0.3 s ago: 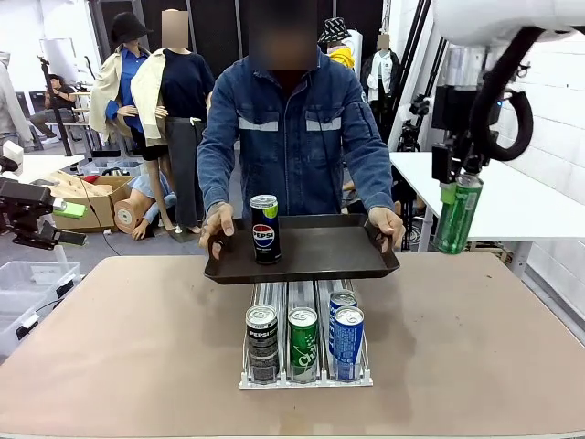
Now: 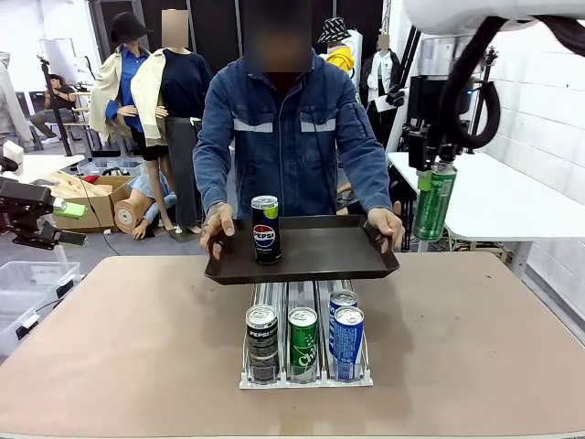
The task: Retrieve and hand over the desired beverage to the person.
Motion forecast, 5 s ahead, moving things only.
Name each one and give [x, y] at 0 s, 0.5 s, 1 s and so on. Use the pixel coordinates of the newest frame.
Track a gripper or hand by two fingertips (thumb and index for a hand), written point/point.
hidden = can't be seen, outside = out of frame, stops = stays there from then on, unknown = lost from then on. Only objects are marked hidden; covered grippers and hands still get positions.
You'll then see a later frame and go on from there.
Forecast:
green soda can: [434, 203] [401, 205] [368, 208] [338, 211] [333, 220] [328, 228] stops
robot's right gripper: [442, 182]/[425, 190] [400, 175]/[383, 182] [366, 179]/[349, 185] [345, 194]/[328, 200] [338, 203]/[321, 209] [334, 212]/[318, 217] [333, 212]/[317, 218] [338, 202]/[314, 210] [346, 180]/[319, 190] stops

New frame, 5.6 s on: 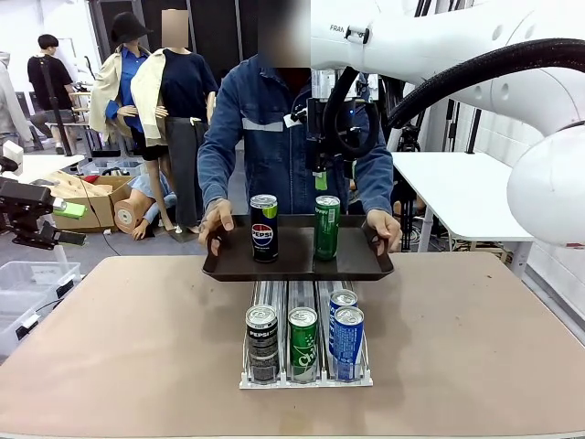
green soda can: [326, 229] [326, 224] [328, 206] [333, 178] [358, 155] [396, 142] [420, 145] [441, 155] [459, 163] [467, 165] [467, 165]
black Pepsi can: [264, 229] [264, 224] [269, 205] [278, 178] [317, 156] [378, 147] [422, 149] [451, 162] [471, 170] [479, 172] [479, 172]
dark brown serving tray: [298, 247] [298, 243] [302, 225] [308, 198] [337, 175] [383, 162] [420, 161] [449, 172] [462, 180] [469, 181] [469, 181]
hand on the left: [229, 229]/[204, 248] [229, 225]/[204, 244] [236, 206]/[212, 225] [248, 179]/[224, 197] [287, 159]/[273, 180] [354, 152]/[352, 172] [409, 154]/[413, 171] [445, 168]/[452, 183] [467, 178]/[476, 193] [475, 179]/[485, 193] [473, 181]/[482, 194]
hand on the right: [381, 233]/[391, 248] [381, 229]/[391, 244] [381, 211]/[390, 226] [382, 185]/[390, 200] [386, 159]/[397, 168] [391, 143]/[402, 148] [409, 143]/[418, 147] [428, 154]/[435, 157] [441, 160]/[447, 165] [448, 163]/[454, 167] [444, 161]/[449, 167]
robot's right gripper: [349, 178]/[322, 189] [351, 174]/[323, 182] [384, 173]/[351, 176] [427, 211]/[396, 205] [444, 235]/[422, 217] [456, 236]/[446, 209] [460, 245]/[458, 217] [462, 235]/[458, 209] stops

